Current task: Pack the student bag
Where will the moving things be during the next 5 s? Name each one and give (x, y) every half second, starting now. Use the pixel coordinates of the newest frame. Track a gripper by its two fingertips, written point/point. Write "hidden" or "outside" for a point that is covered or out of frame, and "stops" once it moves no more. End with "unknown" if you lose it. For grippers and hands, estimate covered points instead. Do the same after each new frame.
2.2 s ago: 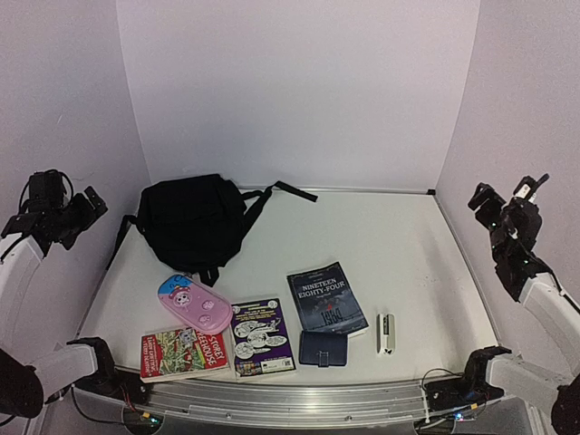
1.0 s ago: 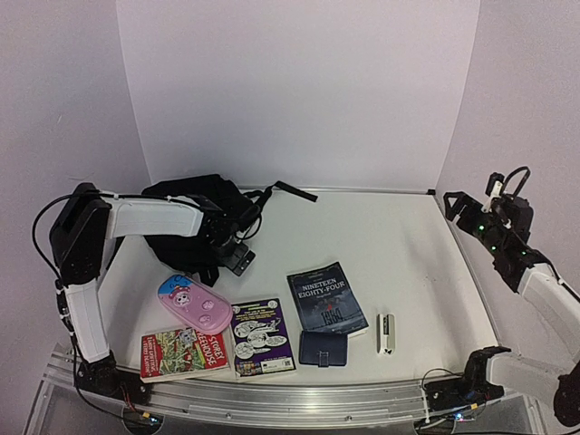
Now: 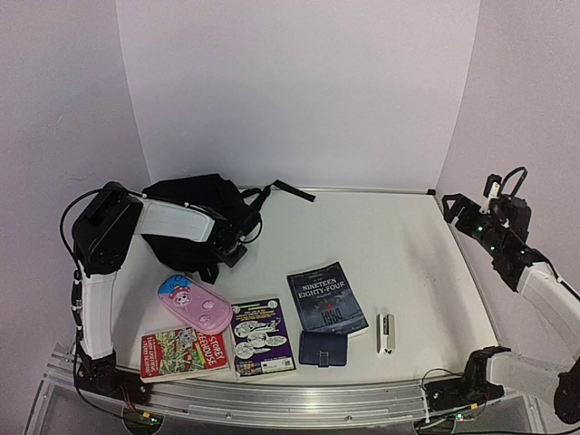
black backpack: (191, 222) (238, 212) (285, 203) (296, 218) (276, 256) (275, 258) (275, 258) (275, 258) (276, 257) (279, 255) (281, 252)
left gripper: (228, 266)/(237, 258) (230, 220)/(236, 213) (231, 174)/(234, 168) (218, 177)/(215, 166) (191, 224)/(181, 203) (189, 249)/(193, 227) (189, 269)/(208, 249) (197, 266)/(205, 257) (196, 265)/(199, 261) (197, 255)/(199, 251) (200, 240)/(202, 236)
right gripper: (445, 220)/(443, 197) (444, 221)/(442, 198) (444, 222)/(440, 200) (424, 226)/(416, 207) (387, 234)/(372, 217) (328, 259)/(316, 247) (295, 276)/(289, 268) (296, 279)/(292, 273) (328, 262)/(325, 256) (347, 250)/(344, 245) (352, 246)/(350, 241)

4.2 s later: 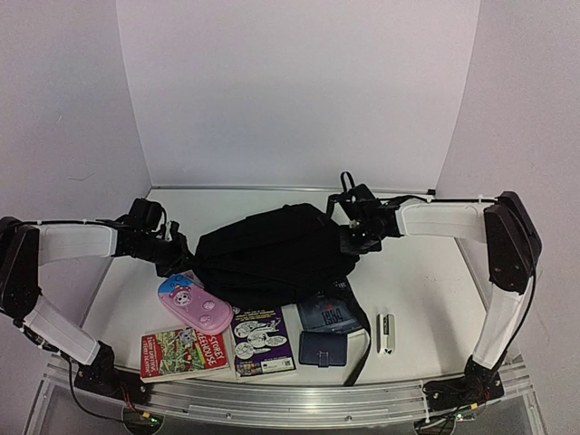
black backpack: (277, 256) (279, 254) (281, 251) (284, 250) (288, 255) stops
navy blue wallet: (324, 349) (324, 349) (324, 349) (324, 349) (324, 349) (324, 349) (322, 352) (319, 356) (311, 327) (295, 264) (272, 209)
left gripper: (195, 265)/(198, 261) (198, 250)/(200, 246) (201, 235)/(203, 231) (205, 223)/(205, 216) (214, 212)/(205, 193) (216, 242)/(221, 225) (216, 247)/(224, 231) (217, 244)/(220, 227) (226, 238)/(225, 222) (245, 229)/(244, 219) (266, 222)/(263, 215)
right gripper: (343, 253)/(341, 247) (349, 249)/(346, 243) (354, 245)/(351, 239) (354, 247)/(350, 241) (335, 274)/(326, 262) (318, 327)/(306, 316) (314, 341)/(305, 333) (315, 345)/(307, 338) (313, 314)/(307, 307) (302, 251)/(298, 244) (286, 200)/(282, 192)

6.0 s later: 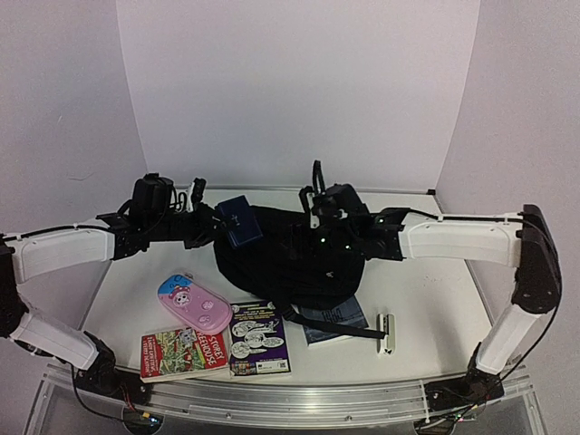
black backpack: (289, 256) (289, 256) (290, 255) (289, 251) (284, 249) (275, 250) (270, 251) stops
navy blue wallet: (239, 222) (238, 229) (236, 237) (236, 240) (237, 242) (237, 247) (237, 253) (237, 260) (237, 266) stops
left gripper: (231, 227)/(229, 220) (231, 233)/(229, 226) (230, 240)/(228, 233) (231, 242)/(228, 235) (232, 244)/(229, 238) (234, 247)/(230, 242) (235, 253)/(231, 247) (235, 260)/(230, 255) (235, 265)/(230, 260) stops
right gripper: (292, 258)/(290, 231) (301, 267)/(296, 246) (313, 277)/(303, 264) (313, 279)/(305, 273) (305, 277)/(299, 273) (291, 272)/(285, 269) (282, 271)/(276, 266) (279, 273)/(273, 266) (278, 274)/(272, 268) (281, 277)/(275, 272) (279, 273)/(273, 270)

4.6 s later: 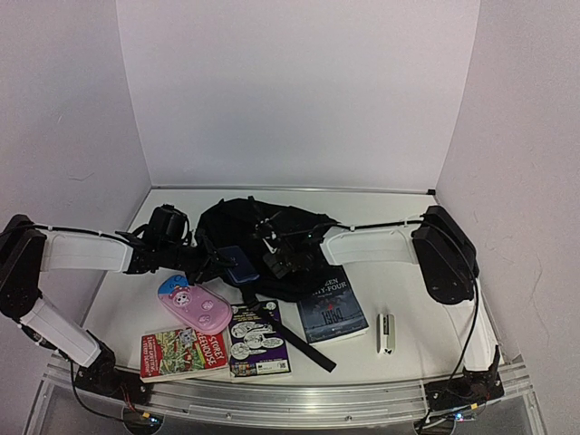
navy blue wallet: (237, 266) (240, 266) (250, 270) (265, 263) hidden hidden hidden hidden hidden hidden hidden
left gripper: (235, 265)/(230, 260) (238, 266)/(234, 262) (249, 268)/(245, 265) (263, 262)/(258, 259) (268, 262)/(264, 257) (270, 262)/(267, 257) (266, 265)/(266, 257) (258, 269)/(261, 256) (255, 270)/(259, 256) (255, 269)/(259, 256) (261, 279)/(267, 265)
right gripper: (282, 277)/(275, 274) (277, 271)/(272, 268) (276, 266)/(271, 263) (276, 264)/(270, 261) (275, 264)/(269, 262) (274, 265)/(269, 262) (273, 268)/(268, 265) (273, 272)/(267, 268) (274, 272)/(268, 267) (275, 271)/(269, 263) (291, 285)/(283, 273)

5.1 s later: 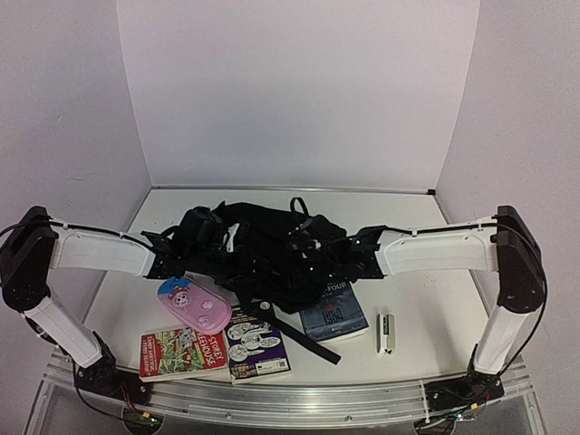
left gripper: (263, 282)/(269, 268) (285, 286)/(289, 274) (293, 291)/(298, 282) (285, 290)/(290, 284) (288, 289)/(291, 285) (285, 284)/(288, 281) (278, 276)/(281, 273) (272, 271)/(275, 268) (271, 269)/(274, 266) (269, 267)/(272, 265) (257, 261)/(260, 257)
right gripper: (295, 289)/(287, 276) (318, 287)/(313, 276) (333, 278)/(329, 266) (333, 278)/(329, 266) (334, 280)/(329, 269) (331, 285)/(326, 275) (325, 287)/(321, 278) (315, 284)/(311, 274) (300, 281)/(294, 266) (296, 292)/(287, 279) (296, 292)/(289, 285)

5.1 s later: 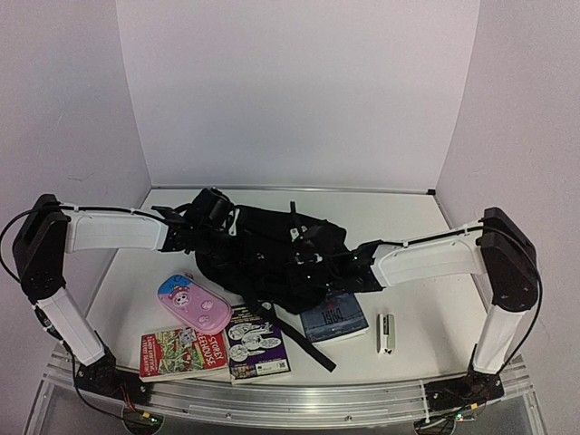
black backpack: (270, 257) (269, 259) (269, 259) (269, 259) (270, 259) (246, 231) (202, 192) (220, 229) (224, 234) stops
left gripper: (254, 259)/(256, 256) (233, 246)/(229, 235) (203, 239)/(203, 216) (179, 253)/(192, 233) (194, 252)/(199, 240) (188, 204)/(188, 199) (182, 144)/(186, 137) (236, 188)/(252, 182) (179, 228)/(196, 209) (163, 250)/(176, 228) (157, 268)/(165, 246)
right gripper: (295, 292)/(290, 286) (303, 289)/(298, 276) (318, 270)/(315, 246) (339, 252)/(339, 226) (342, 250)/(343, 224) (343, 249)/(342, 226) (345, 249)/(338, 232) (344, 252)/(337, 236) (321, 250)/(314, 236) (312, 244)/(306, 233) (305, 238)/(303, 229)

